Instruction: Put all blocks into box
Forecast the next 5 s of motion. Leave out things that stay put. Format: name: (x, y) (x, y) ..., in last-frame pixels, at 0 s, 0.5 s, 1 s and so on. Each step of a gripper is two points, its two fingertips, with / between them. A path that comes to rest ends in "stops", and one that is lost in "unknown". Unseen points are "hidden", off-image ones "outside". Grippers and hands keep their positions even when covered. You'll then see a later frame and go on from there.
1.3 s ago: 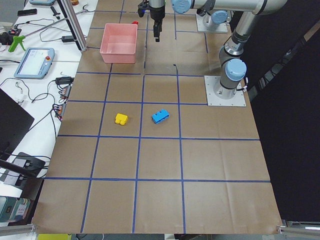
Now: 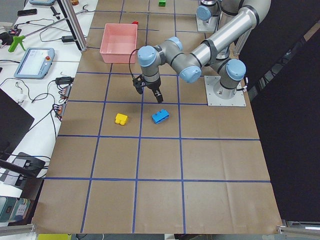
blue block: (160, 116) (160, 116) (160, 116) (161, 117) (158, 111) (148, 91) (138, 71) (128, 47) (123, 42) (120, 45) hidden
robot's left gripper: (160, 103)/(155, 92) (157, 116)/(150, 105) (159, 120)/(153, 110) (161, 123)/(155, 112) (163, 121)/(158, 115) (153, 107)/(148, 101) (138, 73)/(132, 67) (131, 48)/(124, 44) (123, 41)/(116, 37) (122, 45)/(113, 39) (124, 50)/(116, 42)
robot's right gripper: outside outside outside (162, 4)/outside (162, 5)/(163, 1) (162, 5)/(163, 2) (161, 3)/outside outside outside outside (136, 0)/outside

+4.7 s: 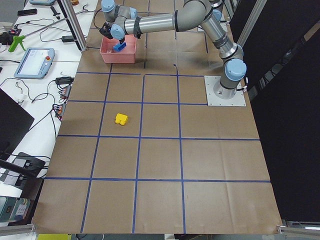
yellow block: (122, 119) (122, 119) (122, 119) (122, 119) (122, 119) (122, 119) (122, 119) (123, 118) (124, 117) (121, 98) (116, 70)
green block: hidden hidden (121, 17) (121, 23) (121, 33) (122, 37) (123, 41) (123, 41) (123, 41) hidden hidden
robot's left gripper: (123, 45)/(114, 38) (123, 57)/(117, 48) (121, 83)/(118, 73) (123, 108)/(126, 96) (121, 118)/(128, 108) (120, 123)/(128, 113) (118, 125)/(126, 114) (118, 123)/(125, 113) (120, 123)/(125, 116) (122, 103)/(123, 95) (118, 68)/(116, 62)
robot's right gripper: outside (134, 1)/outside (124, 12)/(125, 7) (122, 32)/(123, 27) (122, 37)/(123, 30) (121, 30)/(123, 23) (124, 9)/(124, 3) outside (139, 9)/(136, 3) (138, 18)/(134, 13) (138, 25)/(133, 20)

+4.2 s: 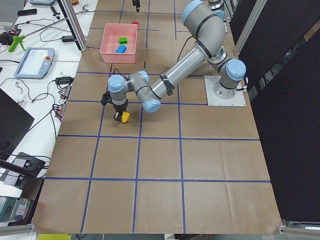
yellow block: (124, 117) (119, 89) (114, 60) (110, 37) (110, 39) (110, 44) (110, 47) stops
red block: (135, 23) hidden hidden hidden hidden hidden hidden (122, 4) (120, 18) (118, 31) (118, 34)
robot's left gripper: (121, 121)/(125, 114) (122, 91)/(122, 84) (115, 59)/(112, 53) (113, 43)/(108, 37) (117, 41)/(109, 35) (119, 44)/(112, 37) (120, 53)/(119, 44) (140, 50)/(142, 41) (154, 36)/(158, 26) (162, 37)/(165, 27) (157, 39)/(160, 30)
robot's right gripper: (139, 13)/(135, 8) (138, 21)/(133, 15) (138, 26)/(133, 21) (138, 27)/(133, 22) (136, 27)/(134, 24) (134, 25)/(132, 22) (128, 16)/(127, 13) (121, 8)/(120, 6) (118, 20)/(119, 18) (117, 37)/(120, 32) (117, 37)/(120, 30)

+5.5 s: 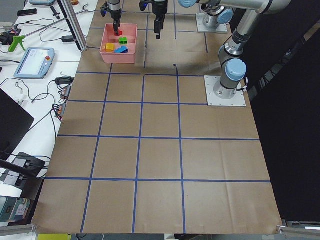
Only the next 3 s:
red block: (118, 33) (118, 31) (118, 34) (117, 39) (117, 45) stops
robot's right gripper: (118, 36)/(120, 29) (118, 34)/(118, 26) (117, 34)/(120, 27) (115, 30)/(120, 24) (118, 13)/(123, 7) outside outside

